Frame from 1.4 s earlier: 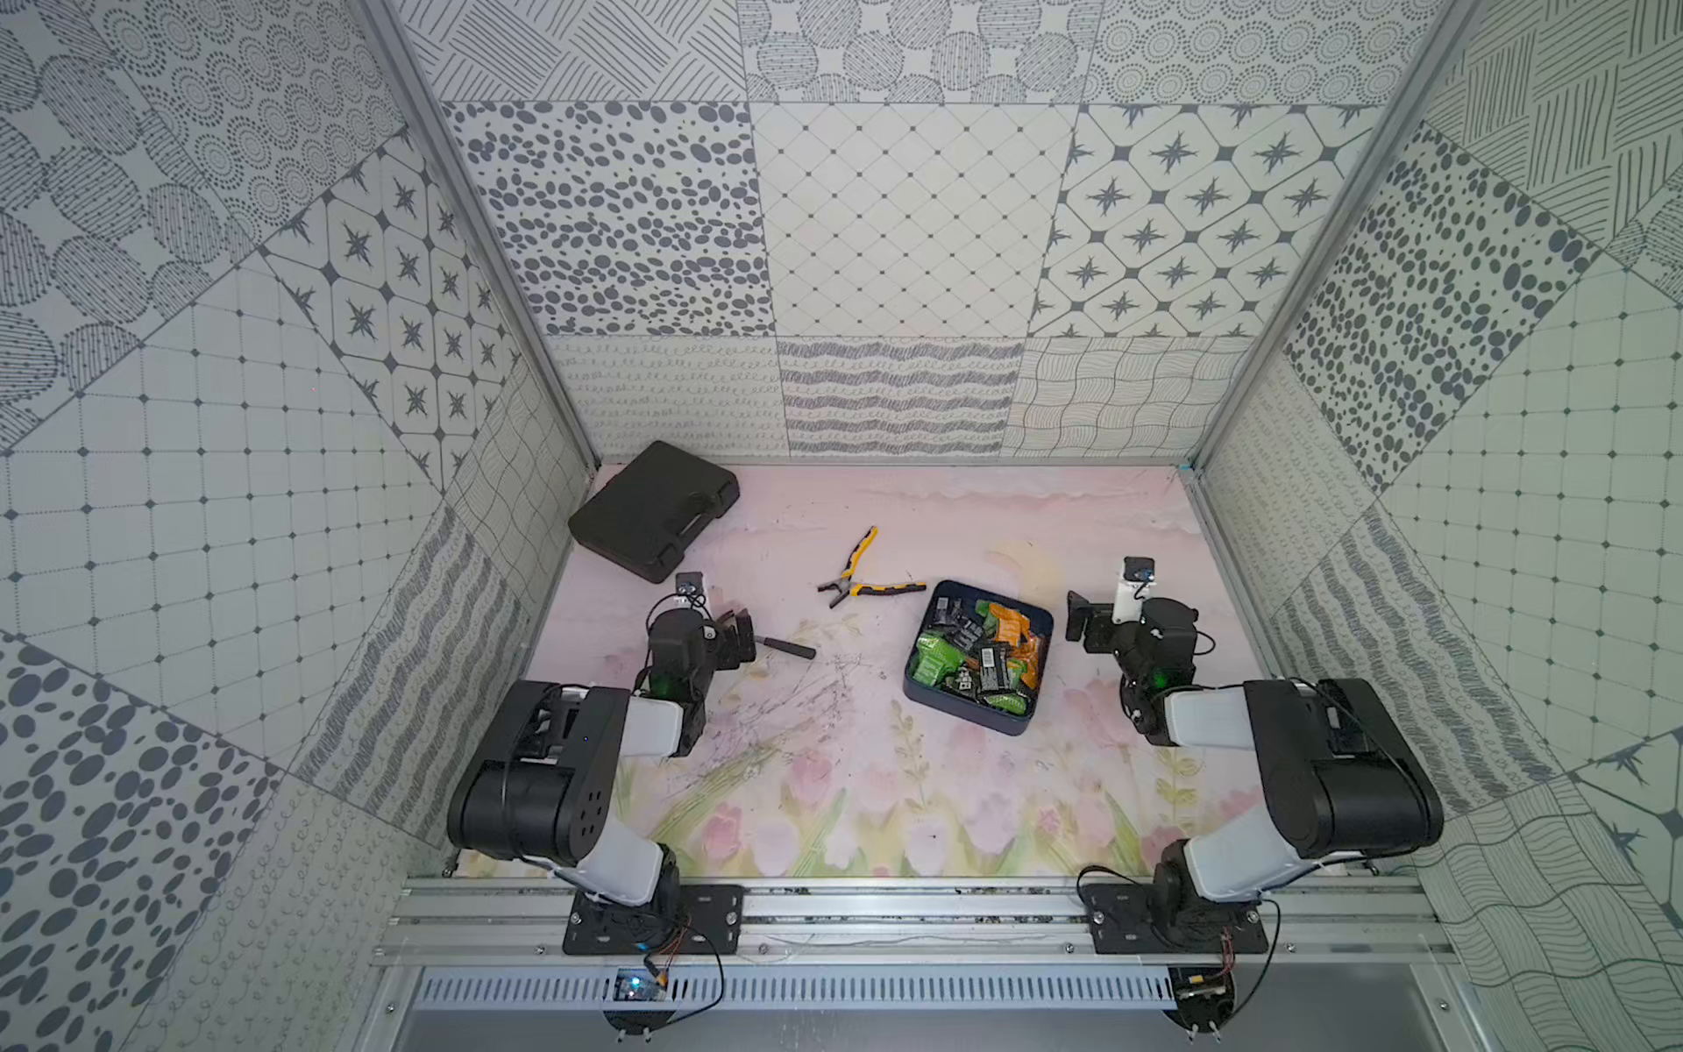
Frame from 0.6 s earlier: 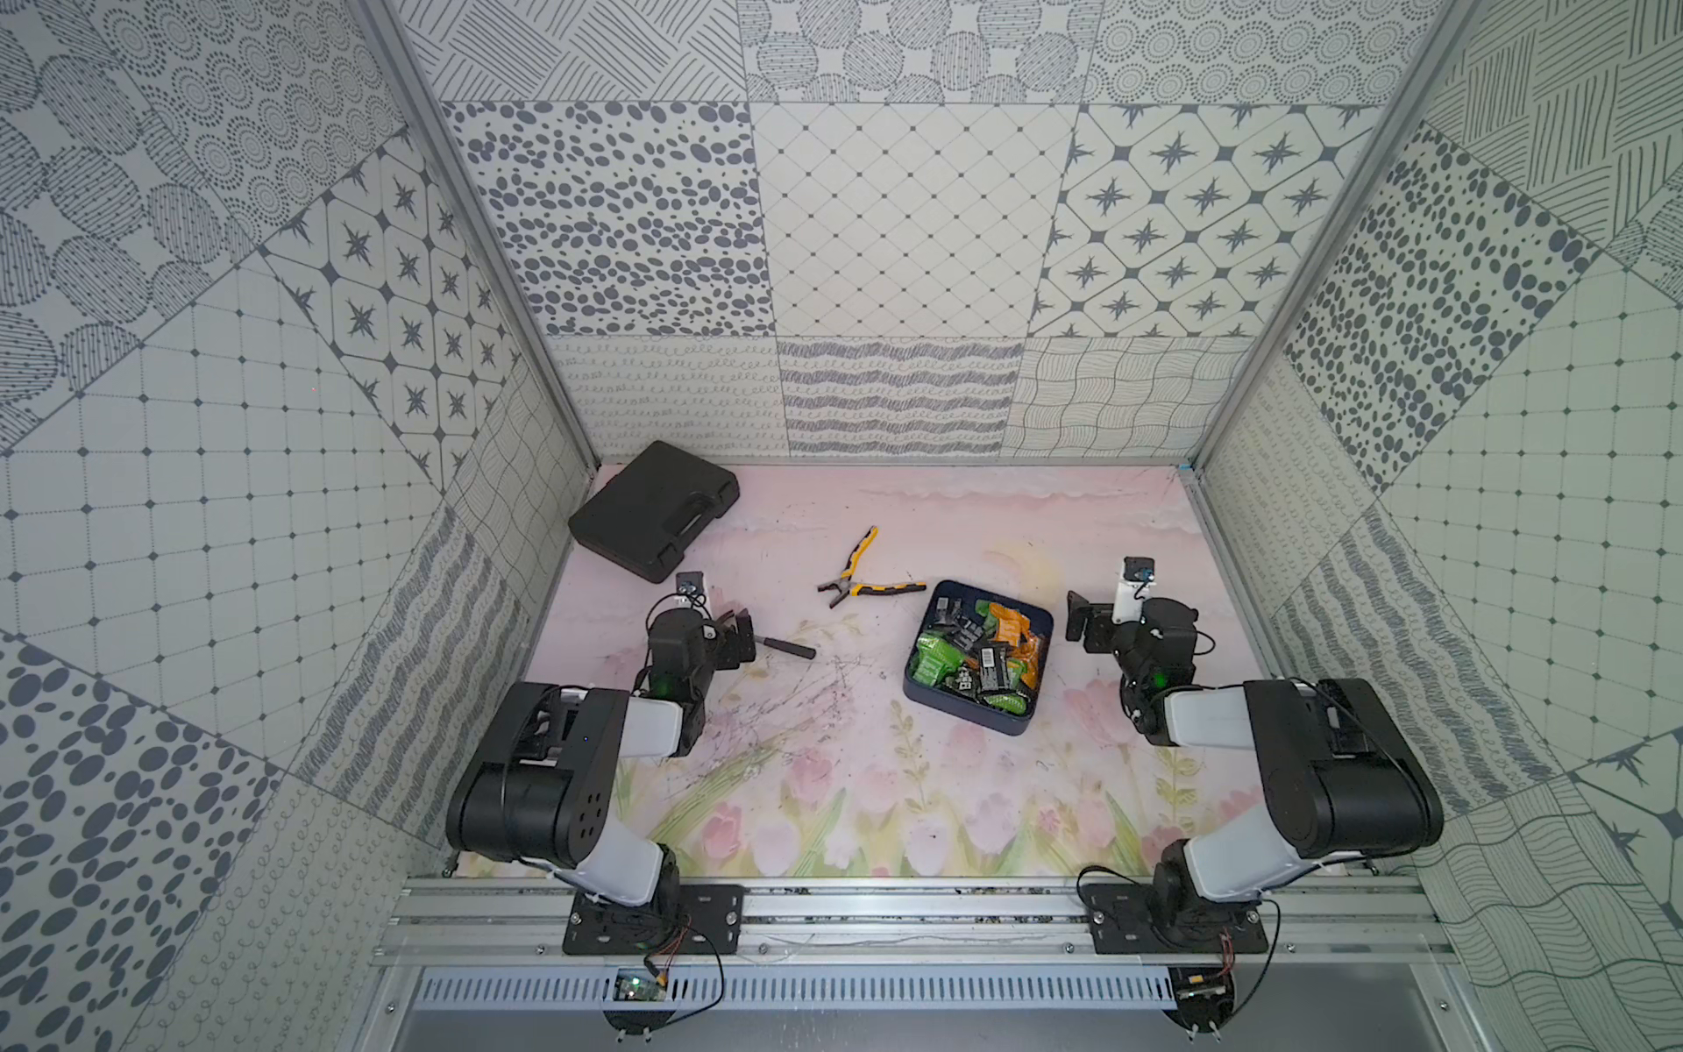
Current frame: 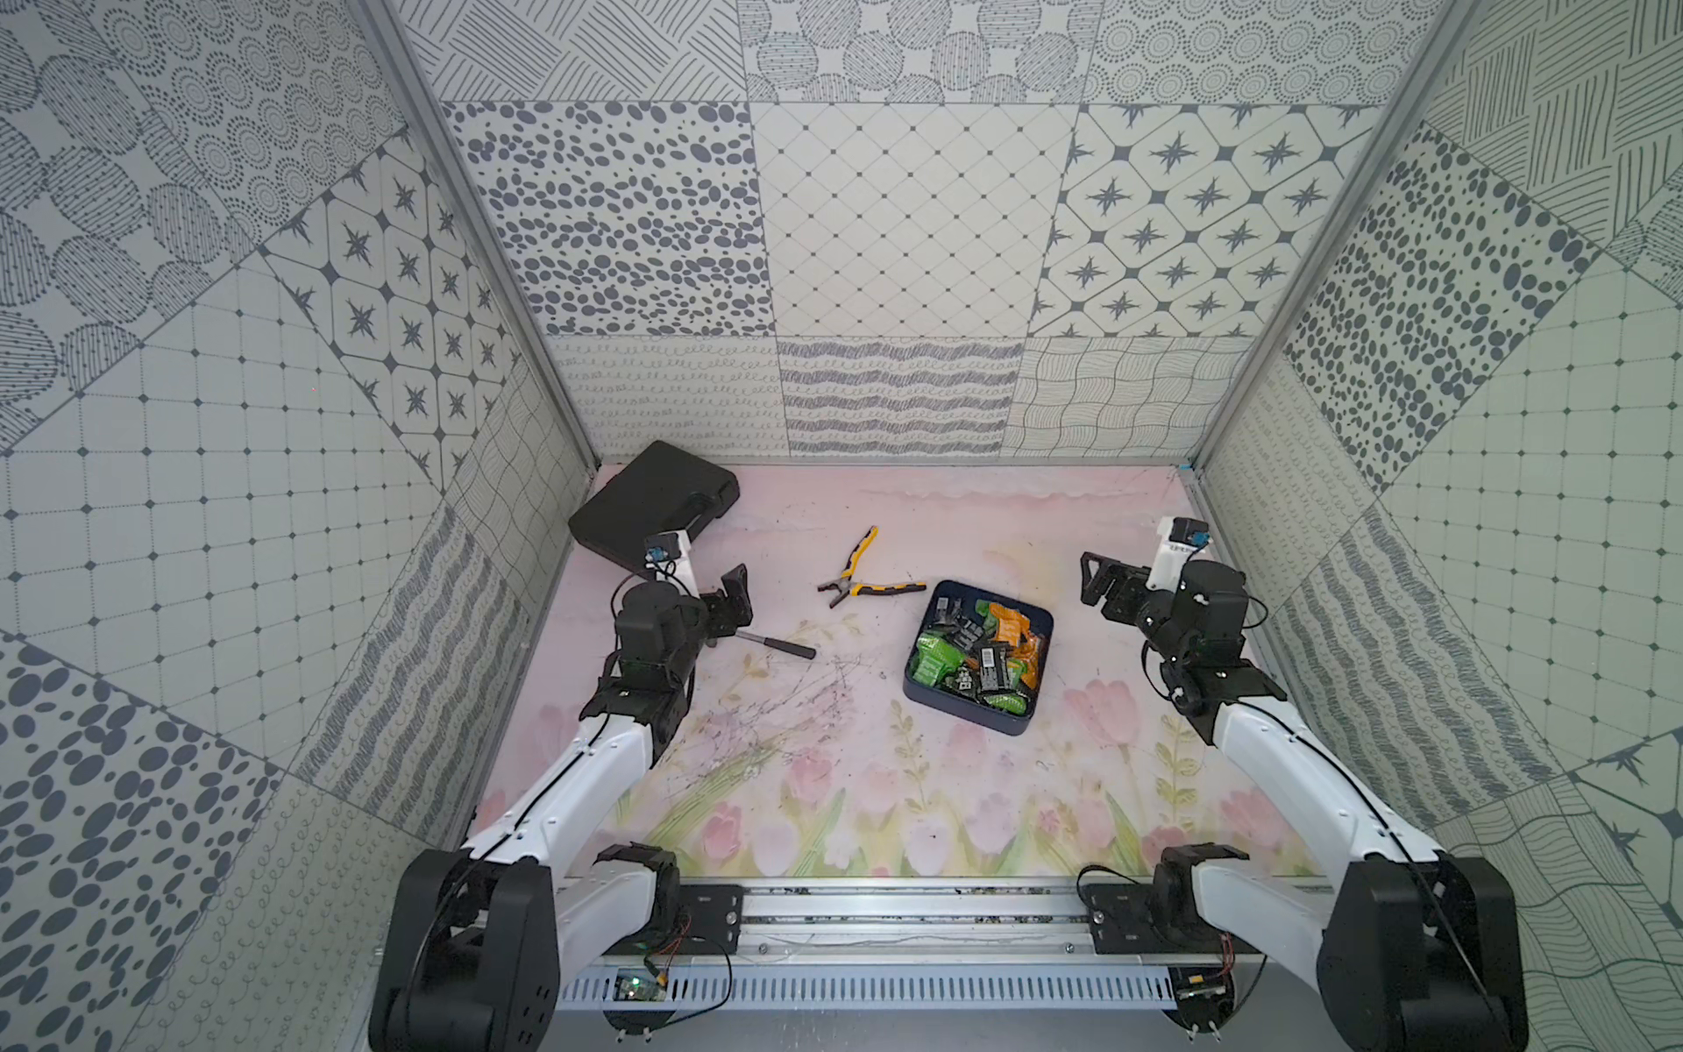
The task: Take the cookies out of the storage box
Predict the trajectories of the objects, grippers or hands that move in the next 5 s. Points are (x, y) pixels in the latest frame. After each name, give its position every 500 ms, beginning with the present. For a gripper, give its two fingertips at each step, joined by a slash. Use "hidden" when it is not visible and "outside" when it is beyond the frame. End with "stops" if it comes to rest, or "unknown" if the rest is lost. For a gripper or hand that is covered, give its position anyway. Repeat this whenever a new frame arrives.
black cookie packet: (994, 668) (994, 668) (994, 668) (994, 668) (995, 669) (977, 696) (929, 753) (910, 776) stops
robot's left gripper: (684, 573)/(740, 568) (736, 619)/(783, 605) (733, 646)/(776, 622) (725, 654)/(766, 626) (722, 657)/(762, 628) (719, 661)/(758, 629) (709, 673)/(747, 636) (717, 664)/(755, 631) (817, 614)/(858, 609) (927, 586)/(960, 597) (932, 592)/(950, 599)
robot's right gripper: (1082, 556)/(1137, 570) (996, 616)/(1048, 617) (973, 671)/(1018, 663) (980, 674)/(1015, 667) (988, 668)/(1013, 663) (948, 699)/(973, 691) (900, 779)/(922, 766) (884, 773)/(925, 751) (985, 638)/(1024, 644) (1035, 657)/(1072, 671) (1037, 659)/(1074, 673)

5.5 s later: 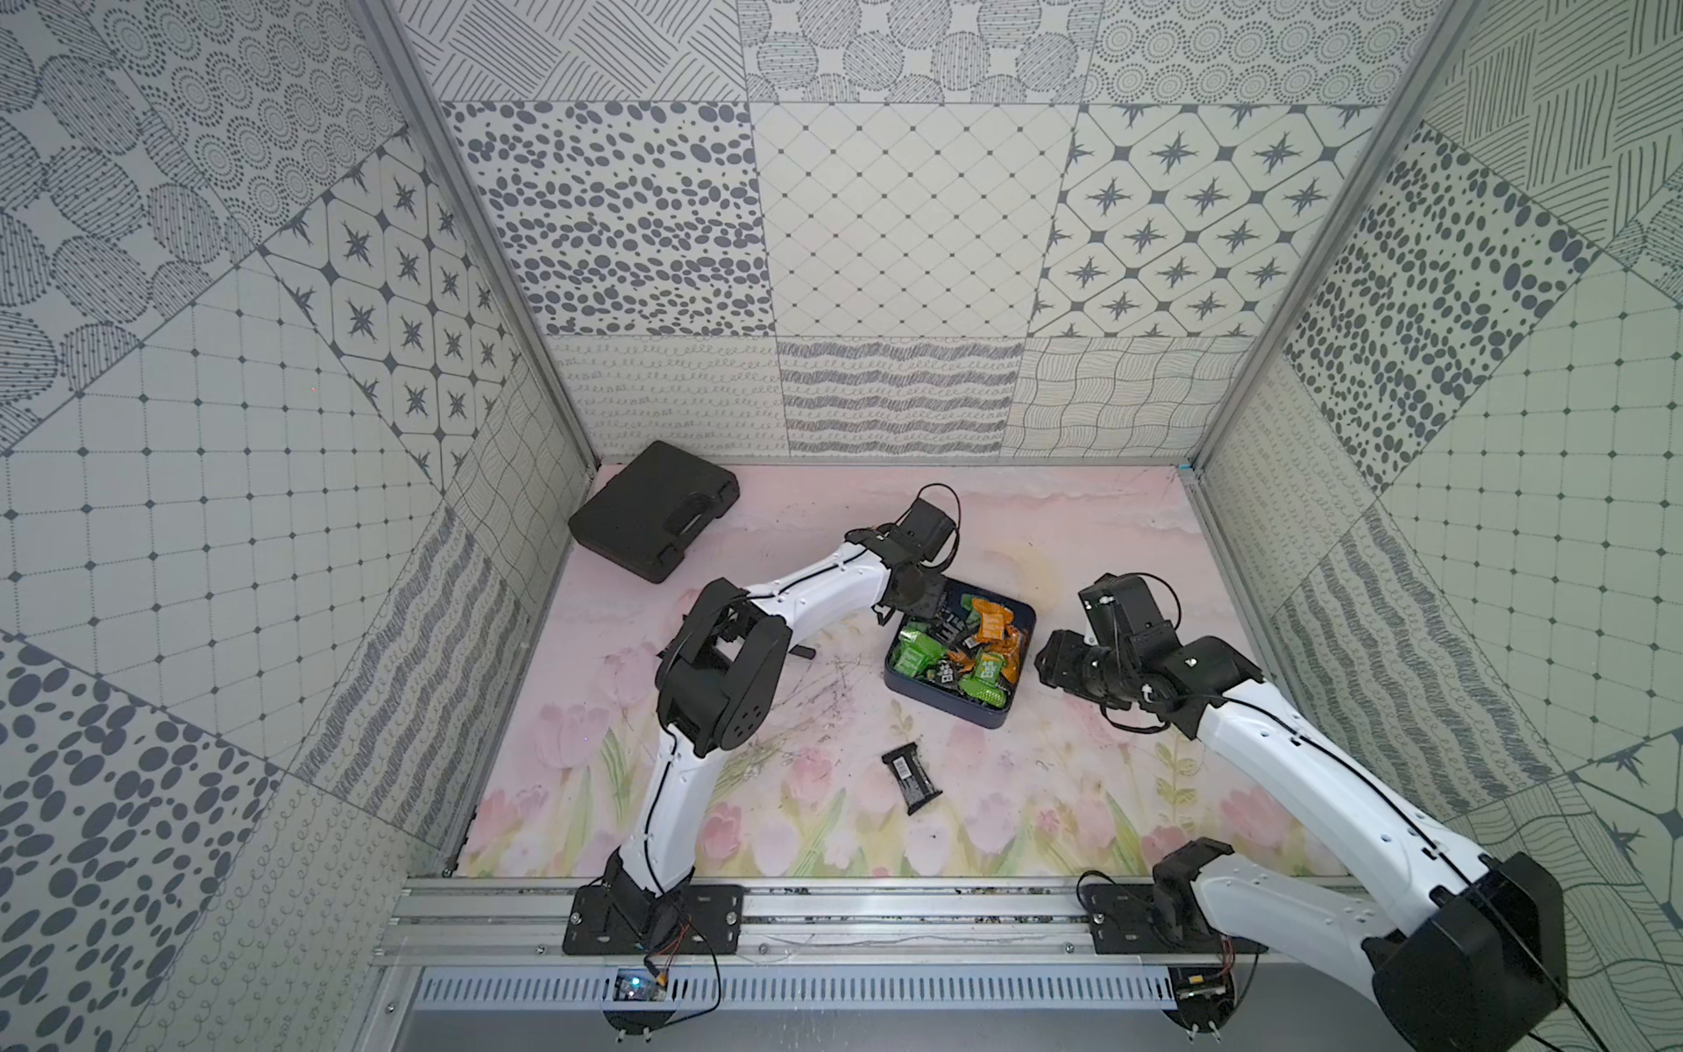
orange cookie packet: (991, 621) (976, 610) (978, 620) hidden hidden hidden hidden (841, 694) (846, 704) stops
robot's left gripper: (915, 590)/(917, 591) (878, 574)/(908, 579) (951, 586)/(987, 593) (970, 598)/(1009, 602) (964, 601)/(999, 605) (966, 604)/(981, 606) (966, 589)/(979, 590) (870, 643)/(882, 642) (840, 713)/(851, 710) (828, 707)/(858, 695) (800, 677)/(834, 664)
robot's right gripper: (1038, 660)/(1072, 673) (1024, 650)/(1058, 661) (1041, 659)/(1078, 672) (1046, 664)/(1084, 678) (1047, 665)/(1085, 678) (1046, 666)/(1084, 680) (1043, 668)/(1079, 682) (1031, 672)/(1067, 685) (1019, 671)/(1052, 683) (995, 646)/(1030, 656) (938, 612)/(967, 621)

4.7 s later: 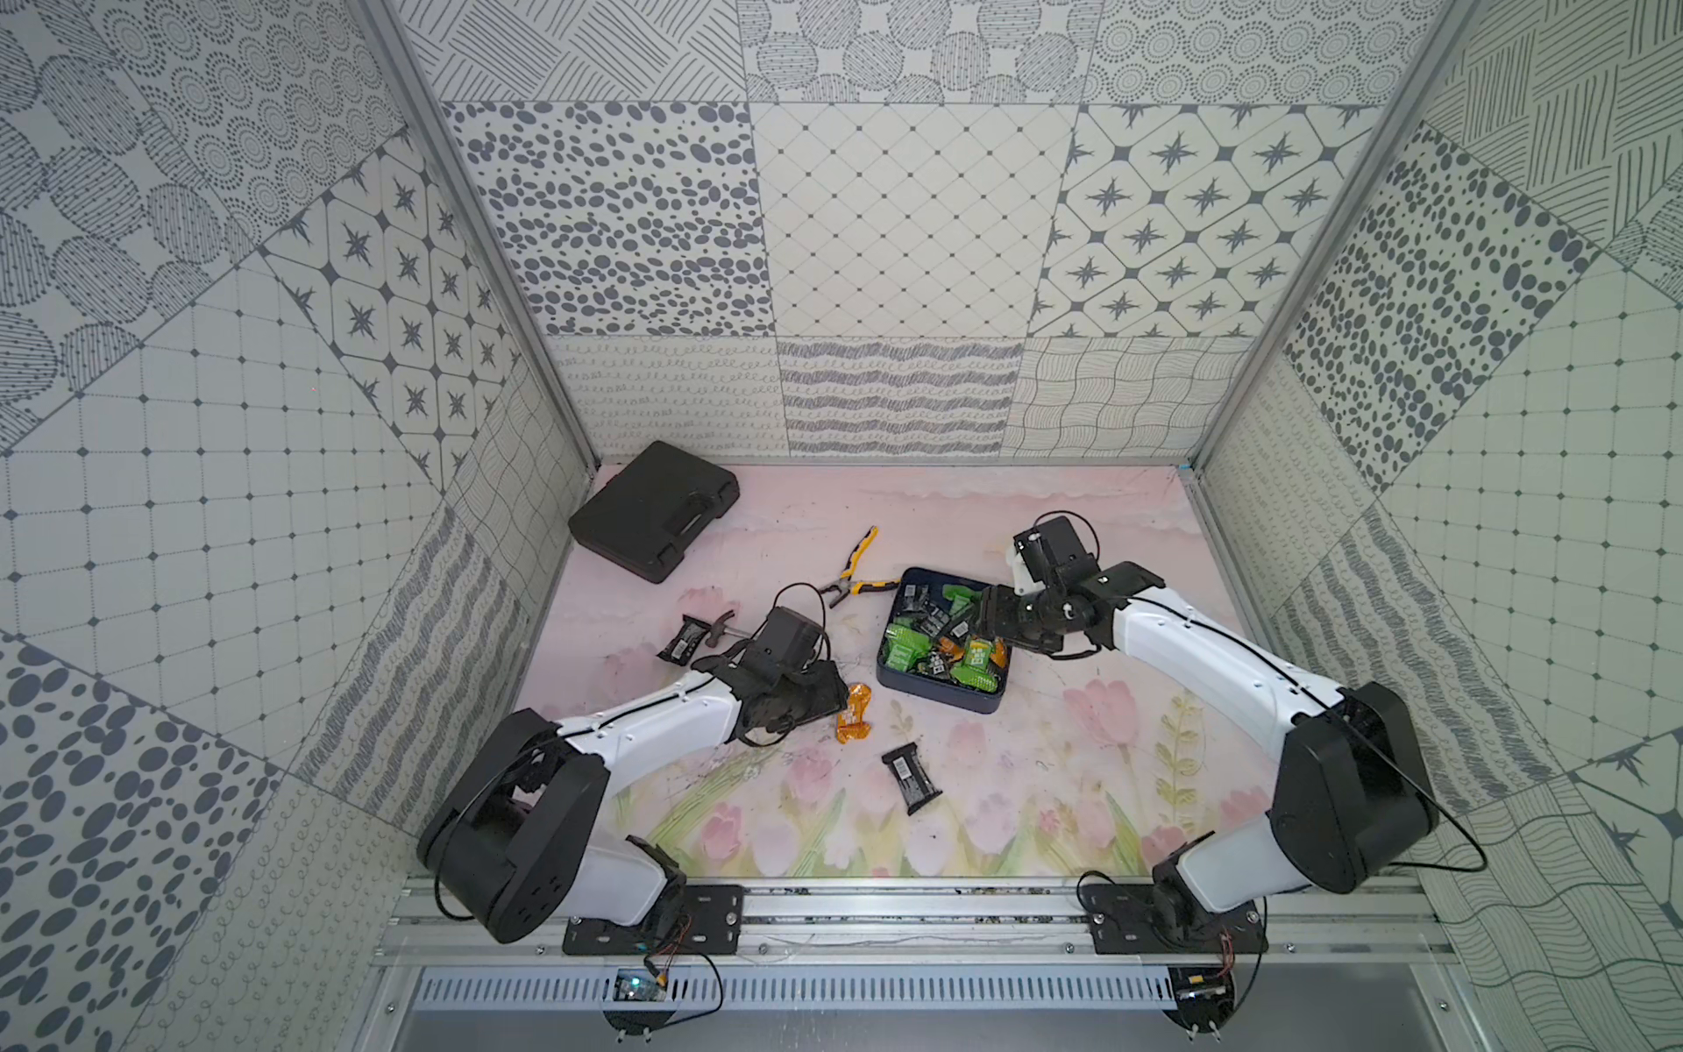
black cookie packet: (918, 600) (918, 600) (918, 600) (918, 600) (918, 600) (918, 600) (918, 600) (918, 601) (927, 614) (948, 635) (959, 644)
robot's left gripper: (812, 699)/(846, 687) (797, 677)/(830, 662) (804, 678)/(835, 662) (821, 674)/(850, 660) (825, 666)/(854, 651) (823, 661)/(852, 646) (820, 658)/(849, 643) stops
robot's right gripper: (969, 626)/(1003, 635) (928, 610)/(956, 619) (916, 610)/(943, 619) (905, 605)/(926, 613) (916, 611)/(952, 629) (919, 599)/(951, 619) (919, 614)/(952, 629) (922, 616)/(945, 626) (931, 613)/(952, 623) (952, 629)/(974, 637) (954, 637)/(984, 646)

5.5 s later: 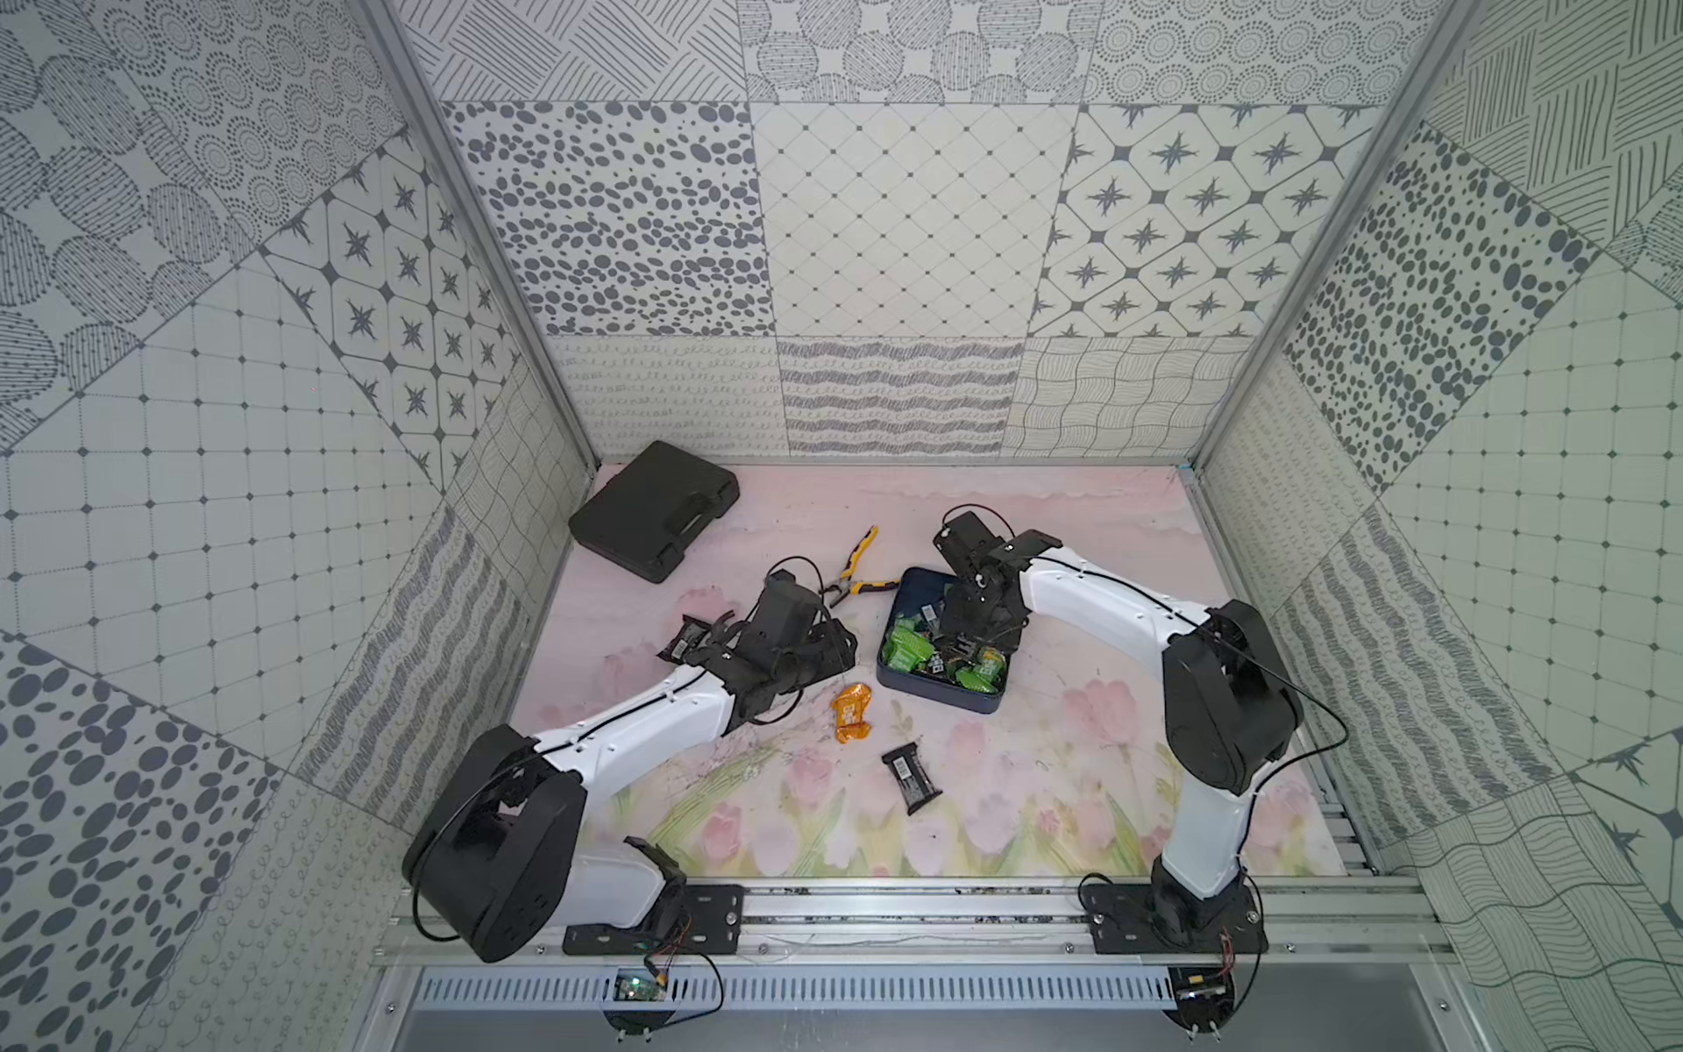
black cookie packet: (963, 644) (968, 647) (972, 647) (991, 654) (981, 707) (959, 755) stops
robot's left gripper: (823, 648)/(853, 636) (826, 648)/(856, 637) (827, 647)/(857, 636) (843, 633)/(875, 624) (849, 643)/(881, 634) (850, 645)/(881, 636) (871, 635)/(904, 627) (918, 620)/(960, 613) (924, 616)/(968, 611) (924, 612)/(960, 611) (925, 611)/(952, 612)
robot's right gripper: (952, 630)/(992, 641) (954, 638)/(988, 655) (964, 641)/(986, 652) (972, 636)/(995, 645) (952, 736)/(977, 735) (946, 757)/(971, 756) (943, 727)/(984, 728) (1009, 654)/(1048, 665) stops

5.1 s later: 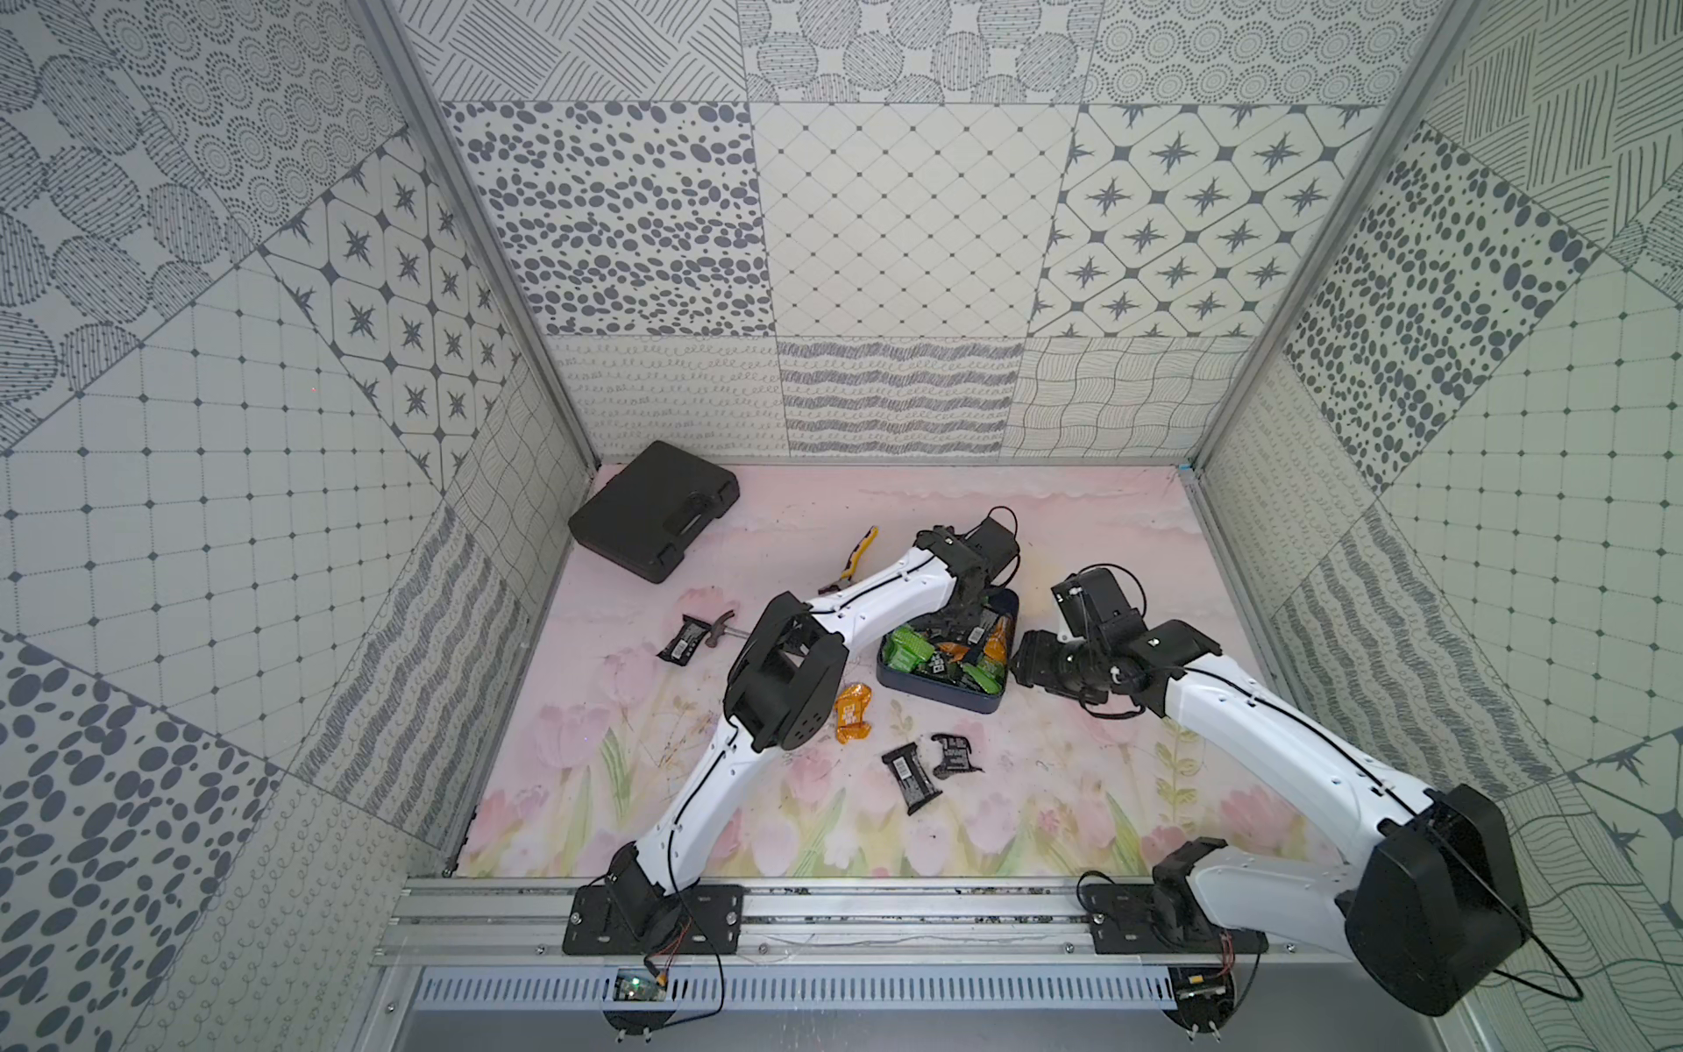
black cookie packet: (934, 621) (914, 630) (889, 645) (800, 725) (793, 745) stops
black cookie packet: (981, 629) (981, 629) (981, 629) (981, 629) (981, 629) (981, 629) hidden (974, 641) (973, 642) (984, 647) (1002, 655)
robot's left gripper: (926, 610)/(952, 611) (928, 595)/(954, 595) (876, 619)/(902, 620) (779, 711)/(804, 709) (777, 732)/(811, 727) (782, 689)/(818, 677) (768, 680)/(798, 660) (762, 675)/(792, 654) (761, 669)/(790, 648) stops
robot's right gripper: (1012, 664)/(1051, 676) (1012, 665)/(1051, 676) (1010, 666)/(1048, 678) (1006, 671)/(1043, 682) (1002, 668)/(1040, 679) (976, 643)/(1012, 650) (960, 625)/(1000, 635) (959, 619)/(997, 629) (962, 616)/(994, 624) stops

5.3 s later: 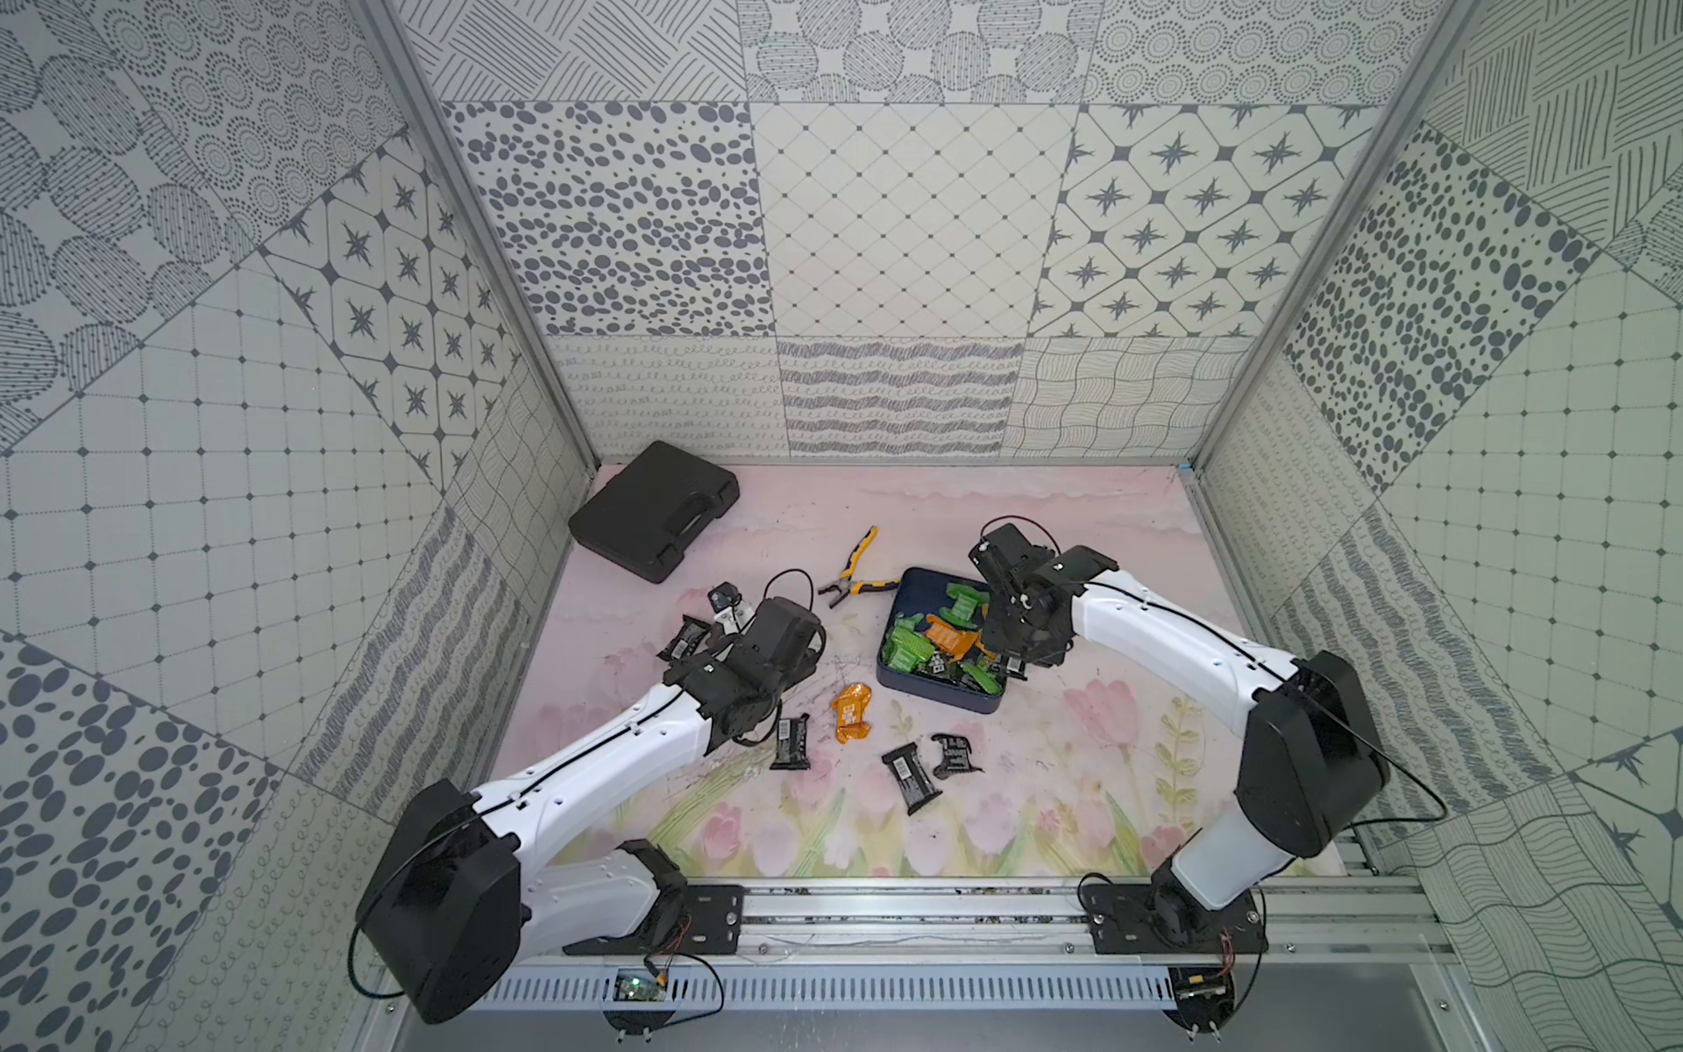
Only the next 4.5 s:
black cookie packet: (1012, 660) (1043, 735) (1016, 752) stops
robot's right gripper: (999, 641)/(1027, 650) (1032, 727)/(1061, 736) (998, 739)/(1026, 748) (991, 718)/(1038, 725) (957, 667)/(996, 651) (955, 673)/(982, 657) (971, 670)/(980, 665) (982, 651)/(984, 650) (975, 637)/(978, 636) (852, 634)/(854, 633)

